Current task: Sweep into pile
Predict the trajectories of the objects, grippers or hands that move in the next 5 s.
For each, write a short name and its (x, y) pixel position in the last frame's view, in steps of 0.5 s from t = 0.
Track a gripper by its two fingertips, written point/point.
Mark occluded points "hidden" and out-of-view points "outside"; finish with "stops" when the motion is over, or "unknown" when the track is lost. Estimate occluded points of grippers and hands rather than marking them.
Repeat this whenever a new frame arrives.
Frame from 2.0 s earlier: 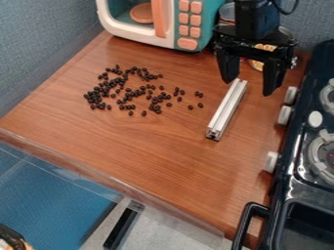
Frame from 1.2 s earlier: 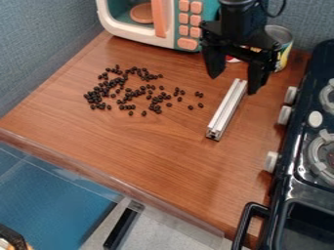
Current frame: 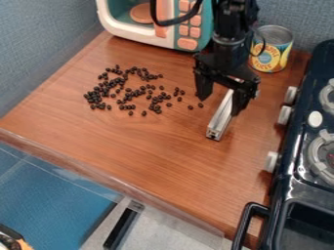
silver aluminum bar: (227, 109) (230, 110) (233, 110) (234, 110) (232, 109) (208, 106) (175, 99) (139, 91) (100, 86) (88, 80) (89, 61)
black beans: (133, 91) (133, 91) (133, 91) (133, 91) (133, 91) (132, 91) (127, 90) (113, 87) (92, 83) (81, 82) (81, 82)
black robot gripper: (201, 101)/(234, 116) (209, 105)/(242, 120) (218, 109)/(250, 125) (220, 114)/(250, 126) (222, 115)/(238, 123) (198, 110)/(215, 118) (165, 102)/(182, 110) (129, 95)/(145, 102) (90, 87)/(106, 94) (77, 81)/(94, 89) (76, 63)/(94, 71)

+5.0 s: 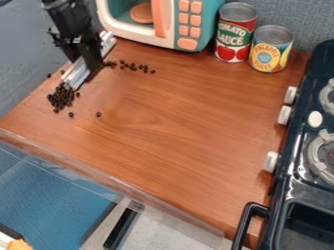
silver aluminum bar: (89, 61) (124, 77) (116, 101) (101, 110) (80, 101) (78, 95) (109, 82) (134, 86) (144, 82) (143, 75) (129, 74)
black robot gripper: (76, 63)/(94, 71) (111, 80)/(127, 90) (105, 104)/(120, 114) (90, 112)/(105, 122) (69, 103)/(83, 113) (68, 98)/(83, 107) (97, 84)/(114, 94) (122, 88)/(139, 97) (131, 88)/(148, 92) (134, 80)/(149, 83) (121, 81)/(137, 83)

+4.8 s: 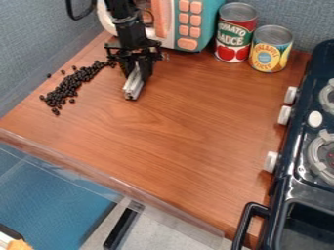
silver aluminum bar: (138, 73) (116, 77) (97, 73) (94, 51) (111, 56) (115, 65) (108, 70) (101, 74) (107, 80) (134, 90) (160, 99)
black robot gripper: (129, 79)/(146, 81) (108, 85)/(124, 86) (90, 83)/(108, 82) (87, 60)/(107, 59) (104, 67)/(123, 65) (108, 76)/(127, 74) (101, 80)/(120, 79) (94, 84)/(112, 83) (99, 89)/(117, 89) (124, 97)/(141, 100) (148, 105)/(164, 111)

